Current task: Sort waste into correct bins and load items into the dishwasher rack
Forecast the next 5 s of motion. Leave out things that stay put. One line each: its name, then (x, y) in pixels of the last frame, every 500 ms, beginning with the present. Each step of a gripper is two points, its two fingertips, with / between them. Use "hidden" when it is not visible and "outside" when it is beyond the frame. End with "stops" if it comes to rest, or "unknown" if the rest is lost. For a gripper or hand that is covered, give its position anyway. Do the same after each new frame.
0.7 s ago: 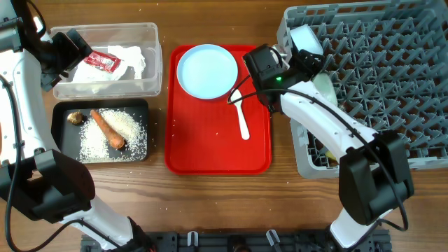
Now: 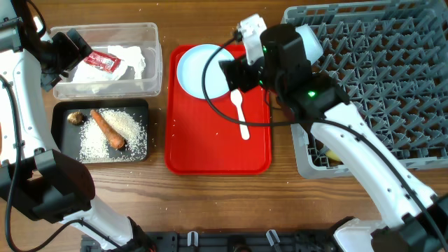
light blue plate: (207, 71) (208, 68) (208, 65) (288, 40) hidden (355, 58) stops
white plastic spoon: (242, 113) (242, 113) (242, 113) (242, 113) (242, 113) (242, 113) (239, 114) (236, 116) (231, 117) (236, 120) (262, 118)
robot's right gripper: (220, 61)/(249, 46) (233, 72)/(242, 74) (238, 77)/(239, 77) (318, 26)/(319, 26) (386, 17)/(386, 17) (336, 44)/(374, 29) (231, 96)/(253, 99) (237, 111)/(238, 111) (219, 96)/(235, 93) (227, 114)/(239, 99) (243, 115)/(244, 114)

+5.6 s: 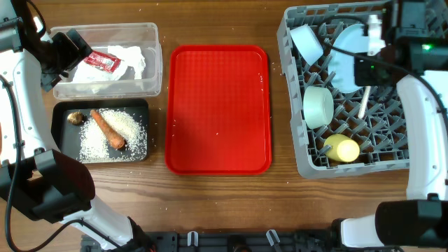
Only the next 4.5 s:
white plastic spoon: (366, 94) (357, 118) (356, 125) stops
robot's left gripper: (61, 76)/(90, 52) (61, 76)/(90, 52) (61, 76)/(90, 52) (61, 77)/(90, 53) (61, 76)/(90, 52) (61, 76)/(90, 52) (75, 37)/(116, 19) (113, 107)/(145, 99) (108, 131)/(142, 127) (114, 136)/(146, 131)
robot's right gripper: (367, 72)/(369, 72) (374, 91)/(392, 110) (386, 71)/(432, 85) (338, 111)/(382, 108) (324, 128)/(360, 128) stops

